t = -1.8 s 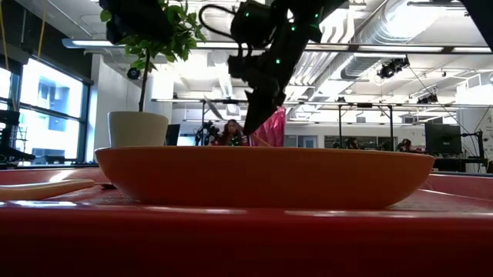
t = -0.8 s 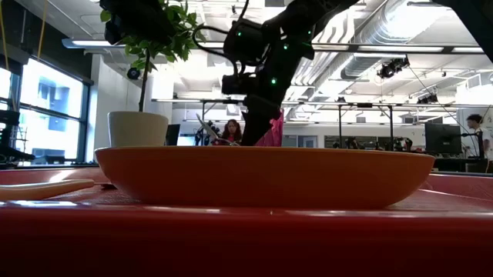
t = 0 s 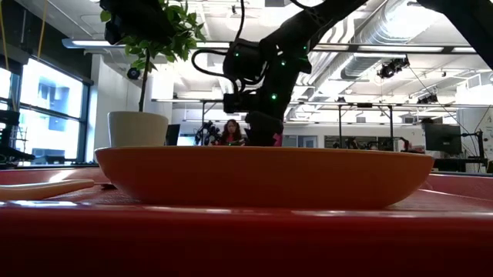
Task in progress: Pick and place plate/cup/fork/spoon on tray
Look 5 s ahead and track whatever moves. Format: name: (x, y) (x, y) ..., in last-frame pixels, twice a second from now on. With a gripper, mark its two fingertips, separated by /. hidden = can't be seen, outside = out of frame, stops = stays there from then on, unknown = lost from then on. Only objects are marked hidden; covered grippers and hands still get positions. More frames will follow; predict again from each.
robot's right gripper: (246, 169)/(246, 168) (246, 170)/(247, 170) (246, 170)/(247, 170) (241, 166)/(245, 167) (236, 163)/(242, 165) (238, 167)/(243, 169) (239, 171)/(244, 174) (235, 170)/(245, 174) (232, 170)/(242, 175) (222, 149)/(232, 154) (233, 105)/(242, 107)

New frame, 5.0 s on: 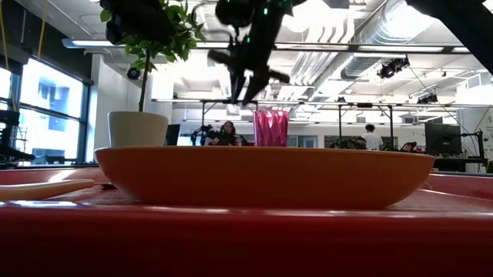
robot's left gripper: (172, 41)/(175, 35) (176, 41)/(180, 35) (198, 22)/(204, 9) outside (237, 57)/(247, 49) (239, 109)/(251, 103) (235, 154)/(246, 151) (233, 164)/(244, 162) (234, 170)/(245, 168) (234, 172)/(246, 170) (231, 181)/(243, 179)
robot's right gripper: (233, 105)/(242, 107) (236, 43)/(244, 47) (259, 3)/(266, 8) outside outside outside stops

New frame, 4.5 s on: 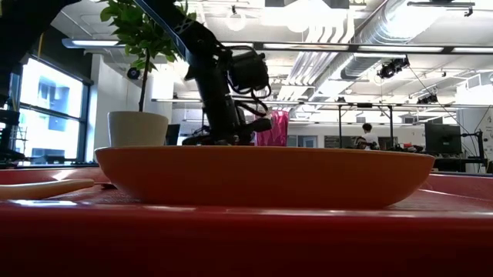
robot's left gripper: (234, 172)/(246, 170) (231, 181)/(243, 179) (229, 182)/(232, 182) (224, 158)/(224, 158) (225, 152)/(225, 152) (220, 156)/(227, 155) (216, 168)/(230, 167) (211, 179)/(222, 179) (215, 177)/(218, 177) (222, 151)/(226, 150) (201, 131)/(205, 130)

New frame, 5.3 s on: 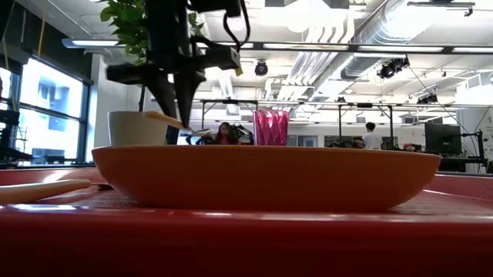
orange-handled spoon: (179, 124) (115, 106) (94, 128) (74, 150) (54, 172) (58, 179) (62, 187) (66, 193) stops
orange plate: (267, 178) (267, 178) (271, 178) (276, 178) (280, 178) (282, 178) (284, 178) (285, 178) stops
robot's left gripper: (178, 127)/(183, 126) (124, 116)/(130, 115) (90, 138)/(98, 137) (88, 156)/(97, 156) (81, 179)/(91, 178) (83, 193)/(96, 192) (75, 194)/(101, 192) (71, 183)/(102, 181) (65, 150)/(93, 148) (113, 72)/(132, 65) (156, 21)/(167, 11)
robot's right gripper: outside outside outside outside outside outside outside outside outside outside/(333, 4) (301, 32)/(305, 37)

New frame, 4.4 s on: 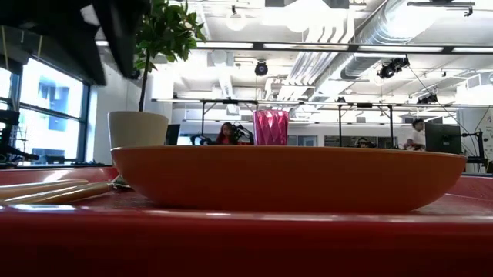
pink faceted cup: (270, 138) (270, 138) (270, 138) (270, 138) (270, 138) (271, 138) (272, 138) (274, 138) (280, 118) (289, 85) (308, 57)
robot's left gripper: (105, 88)/(125, 81) (151, 26)/(163, 15) (166, 28)/(176, 20) (170, 38)/(180, 33) stops
robot's right gripper: outside (306, 28)/(310, 33) (291, 46)/(296, 49) (281, 71)/(286, 74) (277, 87)/(281, 89) (277, 97)/(286, 102) (274, 112)/(283, 116) (279, 122)/(283, 123) (281, 117)/(281, 117) (288, 70)/(288, 70) (319, 33)/(319, 33)

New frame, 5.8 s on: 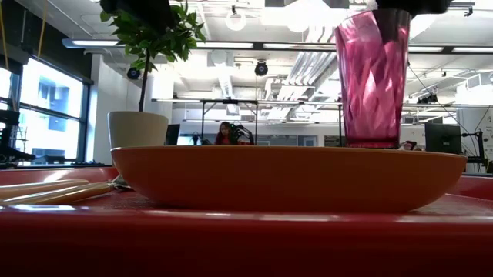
pink faceted cup: (373, 79) (381, 94) (389, 109) (395, 113) (395, 113) (394, 112) (397, 112) (400, 113) stops
robot's left gripper: (166, 33)/(173, 27) (165, 32)/(172, 25) (165, 32)/(172, 25) (165, 32)/(172, 25) (165, 32)/(172, 25) (165, 32)/(172, 25) (165, 32)/(172, 25) (165, 32)/(172, 25) (165, 32)/(170, 25) (162, 13)/(161, 1) (138, 11)/outside
robot's right gripper: (380, 48)/(380, 48) (399, 76)/(399, 76) (396, 78)/(396, 78) (398, 77)/(400, 78) (402, 77)/(404, 78) (403, 76)/(405, 77) (396, 74)/(406, 78) (402, 73)/(412, 77) (396, 50)/(406, 54) outside outside

